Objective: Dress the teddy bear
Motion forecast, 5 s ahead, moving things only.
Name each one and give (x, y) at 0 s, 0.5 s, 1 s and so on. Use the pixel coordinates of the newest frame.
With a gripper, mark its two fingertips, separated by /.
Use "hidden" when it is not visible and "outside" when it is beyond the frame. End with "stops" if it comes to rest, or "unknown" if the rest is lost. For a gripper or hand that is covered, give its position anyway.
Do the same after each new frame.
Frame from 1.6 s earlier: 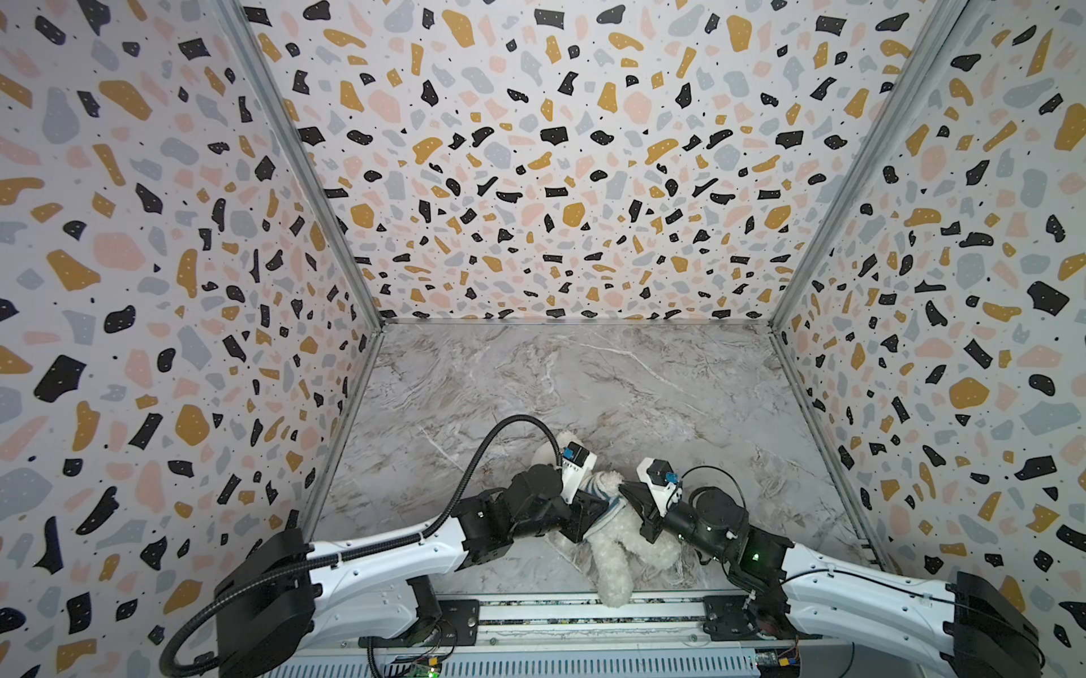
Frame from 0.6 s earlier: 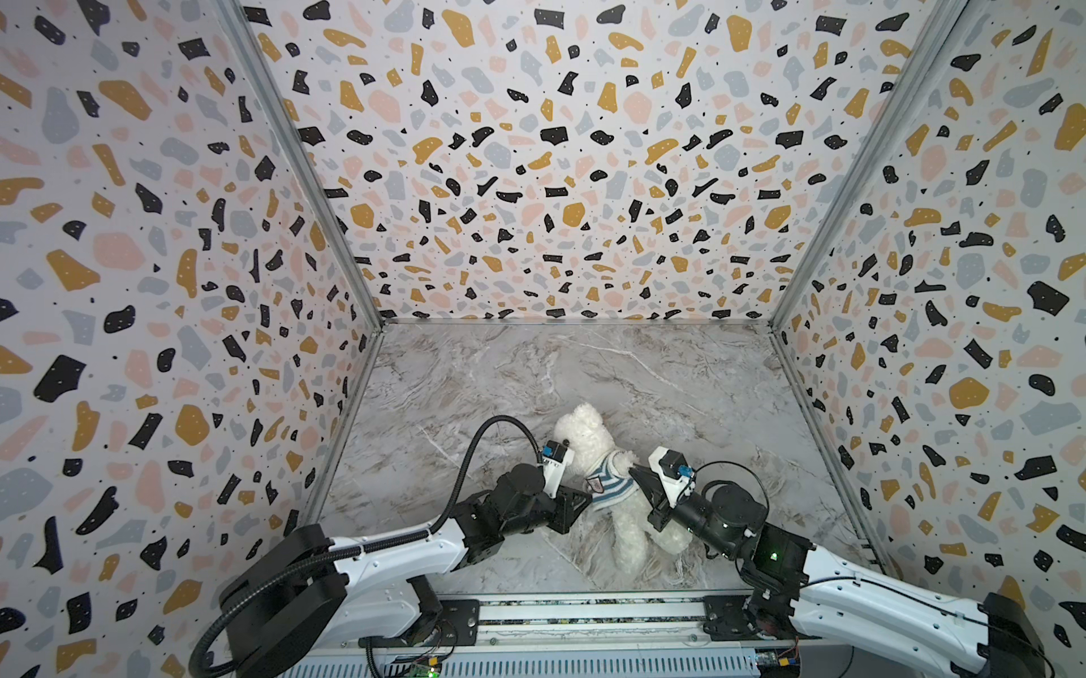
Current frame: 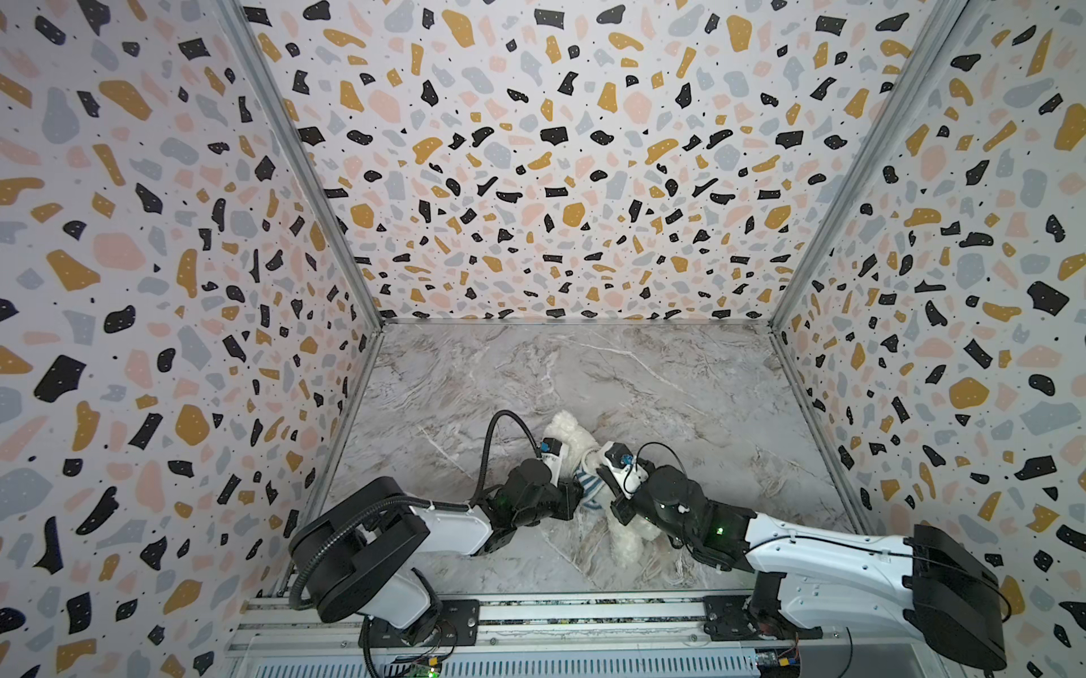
white teddy bear: (601, 485) (587, 492) (572, 499) (558, 507) stops
blue striped shirt: (596, 485) (582, 491) (568, 497) (555, 503) stops
left gripper: (579, 498)/(582, 488) (563, 498)/(567, 488) (547, 498)/(552, 487) (531, 498)/(536, 486) (535, 490)/(540, 478) (539, 483)/(543, 470) (543, 475)/(546, 461) (533, 470)/(536, 456) (534, 469)/(538, 456) (540, 466)/(544, 455) (543, 464)/(548, 454)
right gripper: (597, 475)/(604, 466) (585, 477)/(592, 469) (574, 480)/(580, 472) (562, 483)/(568, 475) (562, 490)/(568, 482) (562, 498)/(568, 489) (562, 505)/(568, 497) (563, 520)/(568, 510) (564, 528)/(569, 518) (576, 523)/(581, 513) (583, 518)/(588, 509)

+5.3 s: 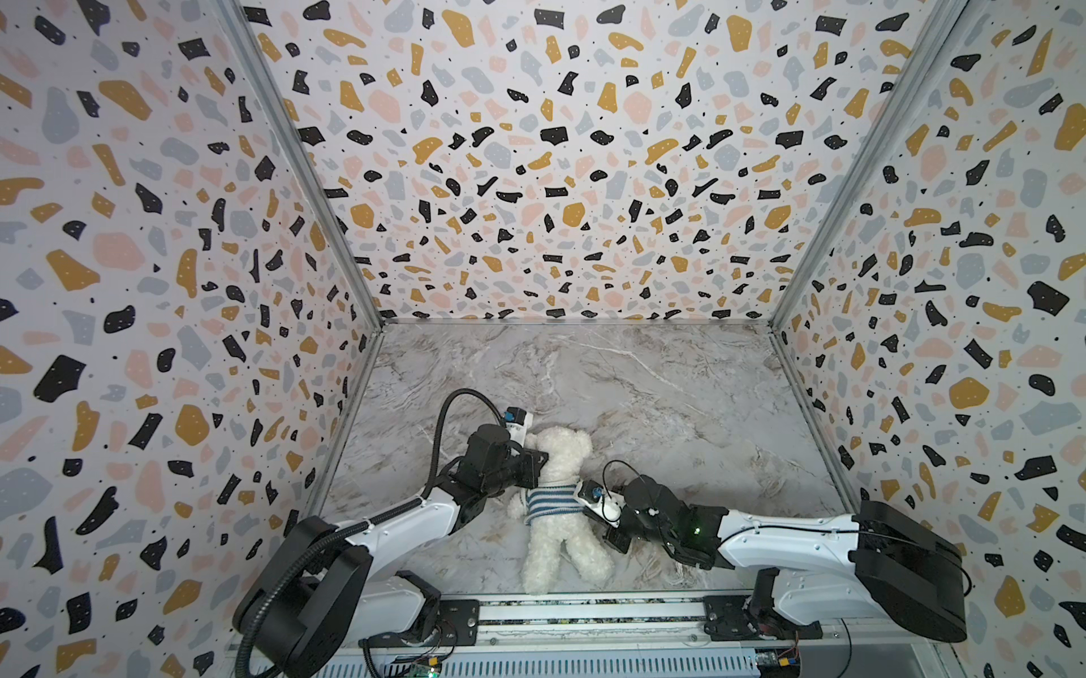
left gripper: (543, 464)/(548, 454) (543, 466)/(548, 456) (541, 463)/(546, 452) (539, 457)/(544, 446) (536, 463)/(541, 453) (536, 463)/(541, 453) (536, 463)/(541, 453) (539, 463)/(545, 451) (535, 488)/(543, 464) (521, 506)/(529, 482) (515, 508)/(525, 483)
right gripper: (582, 515)/(587, 507) (577, 527)/(582, 517) (572, 532)/(577, 522) (566, 519)/(570, 508) (540, 520)/(544, 510) (537, 525)/(540, 515) (544, 535)/(548, 525) (559, 512)/(564, 503) (562, 499)/(568, 491) stops

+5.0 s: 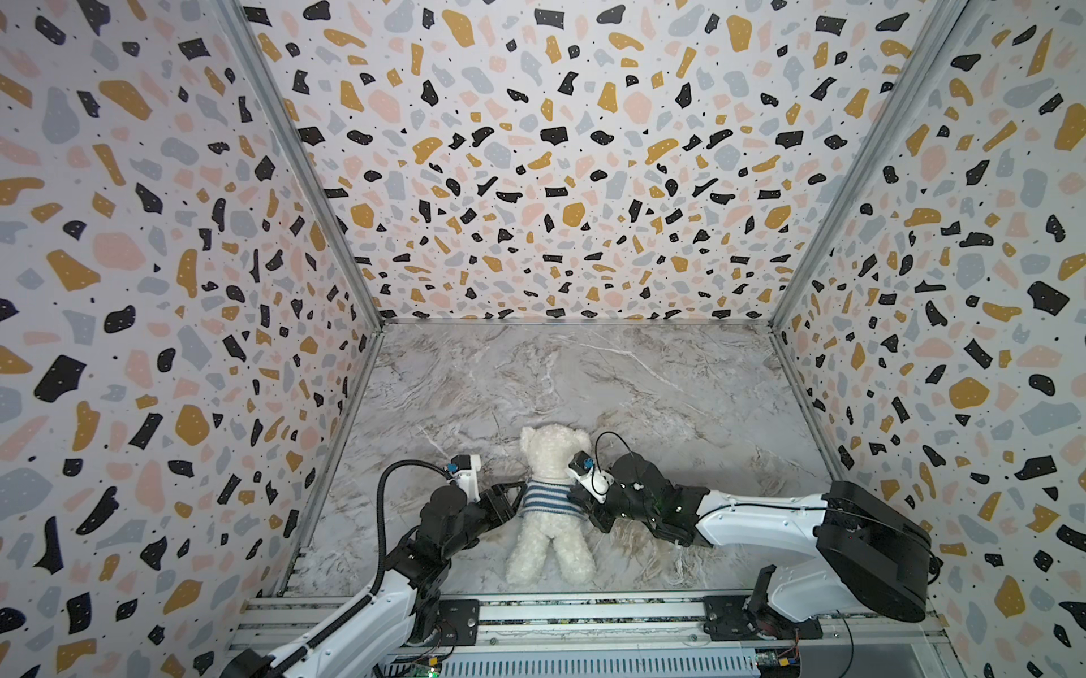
white teddy bear: (551, 502) (551, 498) (549, 494) (529, 474) (530, 462) (551, 463) (566, 464) (572, 463) (574, 462) (582, 464) (585, 464)
blue striped shirt: (551, 498) (551, 494) (550, 488) (532, 465) (534, 454) (554, 452) (569, 453) (575, 451) (577, 451) (584, 454) (586, 454)
left gripper: (514, 508)/(524, 483) (511, 504)/(520, 480) (507, 498)/(515, 476) (505, 476)/(509, 455) (521, 464)/(523, 446) (556, 458)/(558, 442) (593, 455)/(598, 441) (601, 450)/(607, 434) (584, 451)/(589, 434) (598, 464)/(603, 451) (596, 465)/(602, 443)
right gripper: (568, 495)/(575, 486) (571, 493)/(578, 484) (574, 492)/(581, 481) (587, 483)/(602, 468) (607, 477)/(624, 463) (623, 473)/(639, 459) (631, 470)/(649, 458) (634, 470)/(653, 458) (633, 471)/(653, 458) (633, 470)/(653, 458) (638, 466)/(669, 464)

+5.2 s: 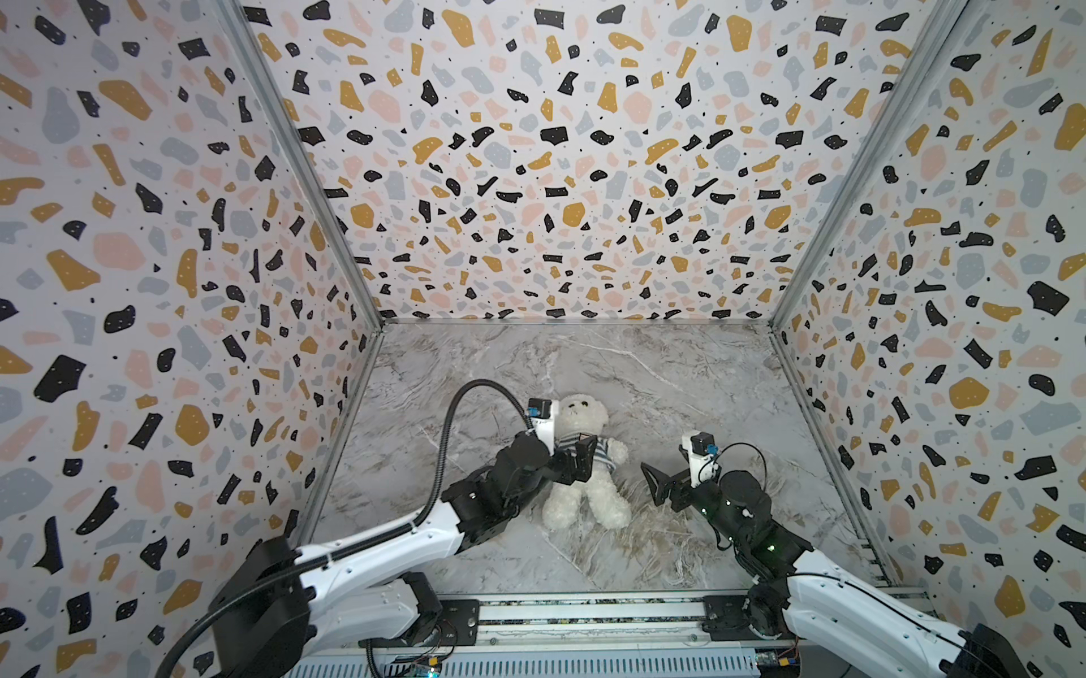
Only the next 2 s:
left gripper: (589, 464)/(596, 437) (483, 452)/(508, 437) (415, 444)/(450, 440) (406, 435)/(444, 429) (402, 431)/(443, 424)
right gripper: (641, 464)/(679, 468) (684, 438)/(720, 442) (709, 426)/(745, 429) (707, 422)/(742, 423) (713, 415)/(745, 419)

